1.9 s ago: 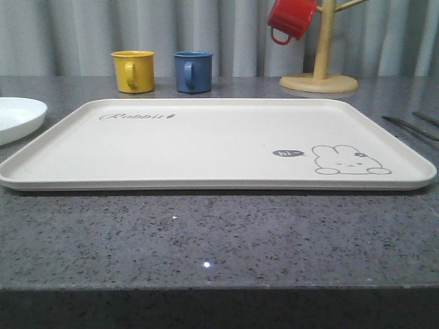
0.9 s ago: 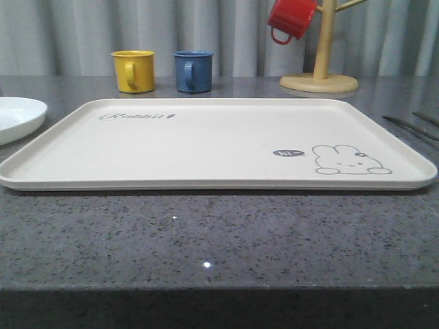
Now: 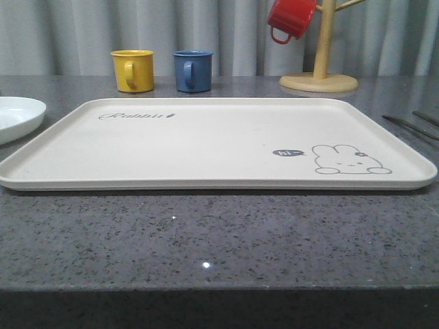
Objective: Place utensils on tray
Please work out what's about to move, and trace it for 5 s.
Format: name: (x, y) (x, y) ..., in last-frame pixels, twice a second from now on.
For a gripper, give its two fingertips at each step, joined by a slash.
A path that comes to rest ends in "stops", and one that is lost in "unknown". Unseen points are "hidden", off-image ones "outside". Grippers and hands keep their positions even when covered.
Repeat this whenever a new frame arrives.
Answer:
white plate: (15, 120) (15, 120) (85, 93) (109, 110) (131, 129) (145, 140) stops
metal fork: (416, 130) (416, 130) (416, 130) (416, 130) (416, 130) (416, 130) (416, 130) (411, 124) (398, 108) (353, 115) (286, 138)
robot's left gripper: outside outside (23, 57)/(24, 57) (86, 115)/(101, 112) outside/(16, 19) outside outside outside outside outside outside
robot's right gripper: outside outside outside outside outside outside outside (420, 136)/outside (428, 128)/(435, 128) (302, 92)/(308, 94) (270, 123)/(276, 125)

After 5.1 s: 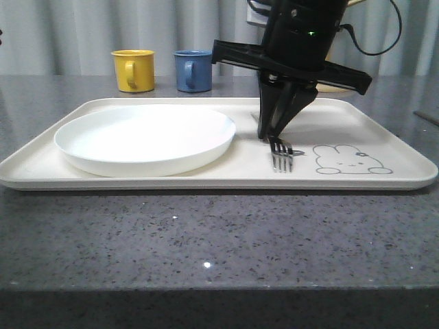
metal chopsticks: (428, 119) (428, 119) (428, 119) (428, 119) (422, 116) (391, 106) (357, 119) (324, 133) (303, 141) stops
robot's right gripper: (268, 128)/(276, 130) (284, 90)/(309, 93) outside outside outside (374, 98)/(386, 99) (300, 129)/(314, 133) (362, 60)/(389, 61) outside outside outside

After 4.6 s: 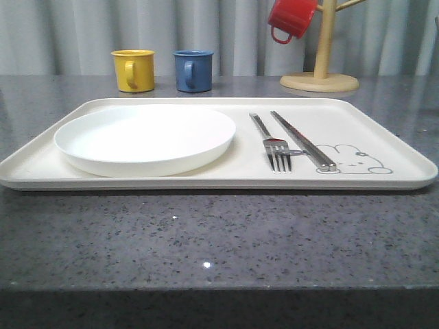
metal spoon: hidden hidden hidden (347, 113) (348, 140) stops
robot's right gripper: outside outside outside (333, 94)/(339, 96) (333, 123)/(346, 127) (369, 1)/(396, 3) outside outside outside stops

